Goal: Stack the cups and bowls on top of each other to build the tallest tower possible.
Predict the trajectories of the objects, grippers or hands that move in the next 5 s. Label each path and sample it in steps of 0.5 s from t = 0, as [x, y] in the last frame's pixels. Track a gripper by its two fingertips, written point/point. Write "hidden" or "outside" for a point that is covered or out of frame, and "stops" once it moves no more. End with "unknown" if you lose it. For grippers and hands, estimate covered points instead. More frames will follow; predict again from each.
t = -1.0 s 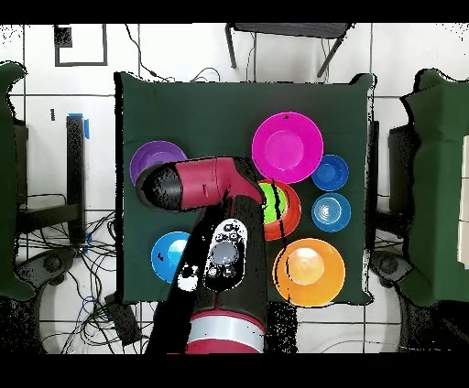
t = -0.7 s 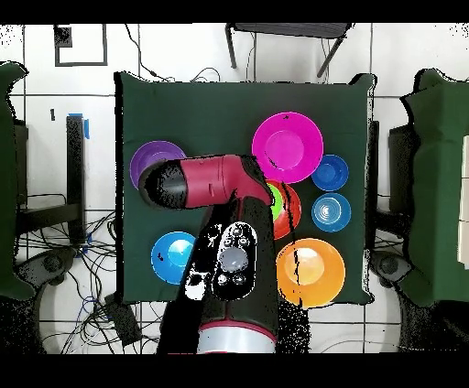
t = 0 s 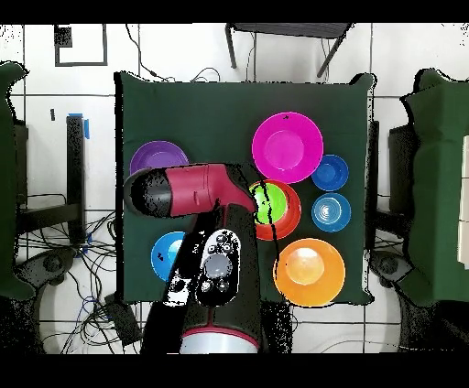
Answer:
gripper: [195, 181]/[207, 190] [172, 197]/[184, 205] [163, 204]/[175, 213] [176, 212]/[187, 220] [182, 219]/[192, 227] [174, 219]/[184, 228] [160, 223]/[170, 231] [162, 226]/[172, 234] [165, 231]/[174, 239] [164, 231]/[174, 239] [168, 236]/[168, 236]

